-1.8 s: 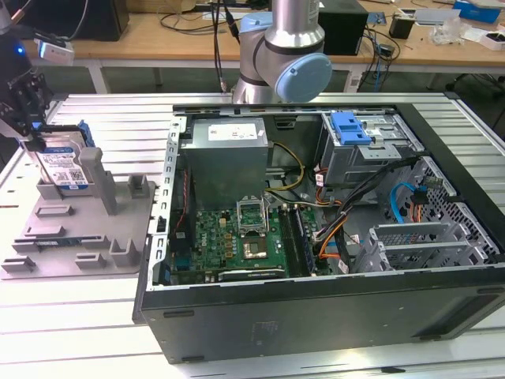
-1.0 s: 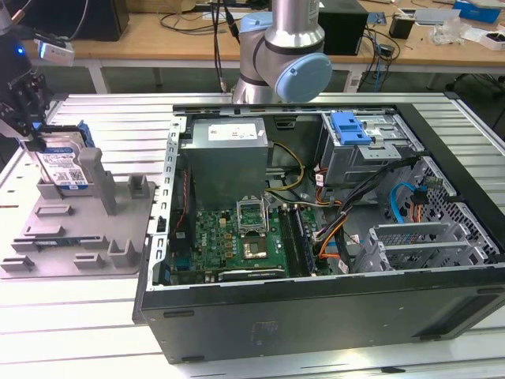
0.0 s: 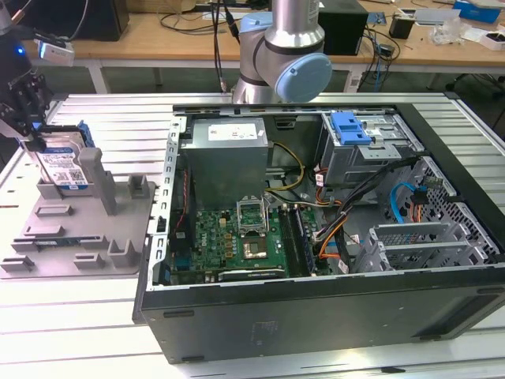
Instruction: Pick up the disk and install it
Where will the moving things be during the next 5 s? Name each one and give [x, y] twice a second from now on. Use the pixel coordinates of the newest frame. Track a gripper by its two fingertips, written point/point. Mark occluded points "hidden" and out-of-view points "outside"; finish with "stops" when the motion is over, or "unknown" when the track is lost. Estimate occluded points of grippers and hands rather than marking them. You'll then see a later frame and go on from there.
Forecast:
hard disk in blue caddy: [64, 161] [63, 159] [61, 157] [60, 153] [52, 137] [45, 124] [41, 115] [37, 106] [32, 96] [27, 88] [21, 76]
gripper: [50, 144]/[44, 154] [49, 142]/[43, 152] [48, 139]/[41, 149] [46, 136]/[39, 146] [41, 128]/[34, 137] [29, 105]/[21, 114] [24, 96]/[15, 105] [19, 86]/[10, 95] [13, 76]/[4, 85] [8, 66]/outside [2, 56]/outside

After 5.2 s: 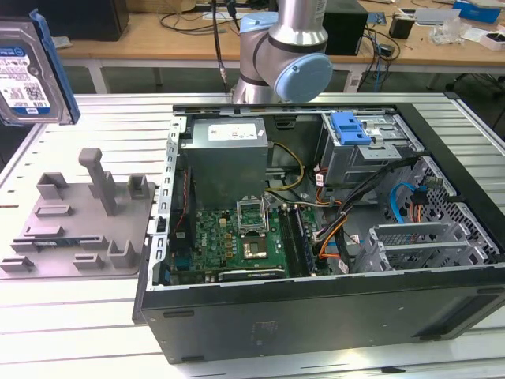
hard disk in blue caddy: [19, 72] [14, 61] [10, 54] [10, 54] [10, 53] [9, 53] [9, 53] [6, 55] [3, 58] [4, 62] [8, 67]

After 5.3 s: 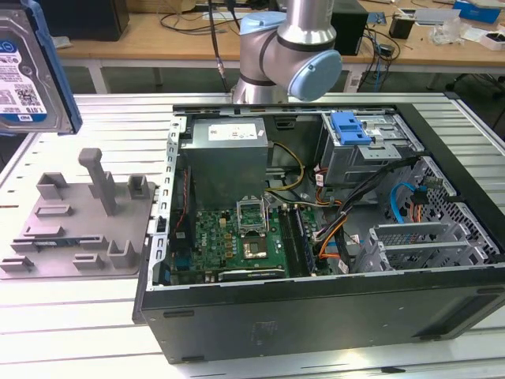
hard disk in blue caddy: [12, 70] [21, 77] [31, 83] [43, 91] [60, 99] [73, 106] [91, 116] [106, 124] [126, 132] [152, 142] [188, 150]
gripper: outside outside [6, 58]/outside [16, 64]/[3, 76] [30, 72]/[17, 85] [47, 81]/[35, 95] [66, 90]/[54, 105] [83, 98]/[72, 114] [101, 104]/[91, 121] [133, 114]/[126, 132] [163, 122]/[158, 141]

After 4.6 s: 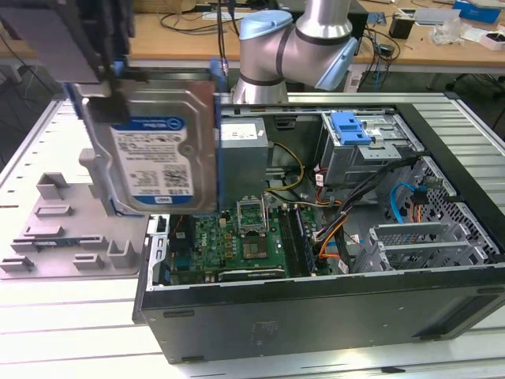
hard disk in blue caddy: [157, 144] [196, 152] [234, 160] [264, 163] [293, 166] [322, 169] [322, 168] stops
gripper: [138, 115]/[131, 133] [168, 123]/[163, 142] [210, 130]/[208, 150] [274, 137]/[277, 158] [296, 138]/[301, 159] stops

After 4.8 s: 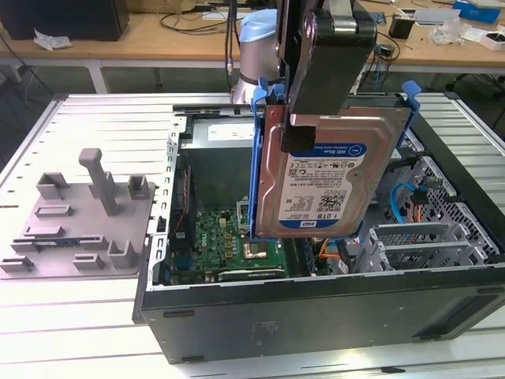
hard disk in blue caddy: [322, 167] [321, 162] [326, 158] [335, 155] [351, 154] [367, 153] [382, 152] [398, 151] [407, 150] [415, 149] [423, 148]
gripper: [296, 136]/[301, 157] [295, 133]/[300, 154] [297, 129]/[304, 150] [309, 128]/[316, 149] [335, 127]/[344, 147] [355, 127]/[366, 148] [368, 128]/[380, 148] [377, 125]/[389, 145] [384, 123]/[396, 143] [391, 123]/[403, 143] [402, 123]/[414, 143]

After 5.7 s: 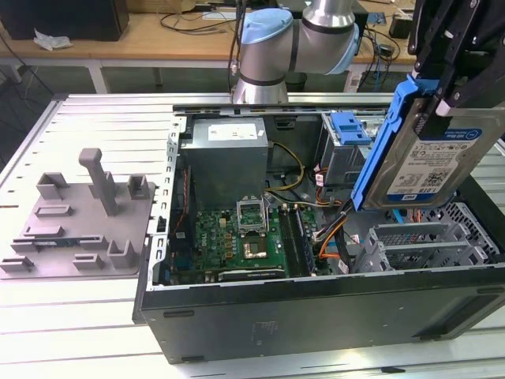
hard disk in blue caddy: [435, 147] [439, 149] [442, 150] [446, 152] [449, 153] [452, 154] [454, 155] [457, 157] [461, 158] [464, 158] [466, 159]
gripper: [412, 121]/[424, 140] [415, 121]/[426, 139] [418, 123]/[429, 141] [424, 126]/[435, 144] [428, 128]/[440, 146] [429, 130]/[441, 148] [429, 131]/[441, 149] [432, 132]/[444, 150] [439, 132]/[452, 150] [442, 133]/[455, 151] [444, 134]/[457, 152]

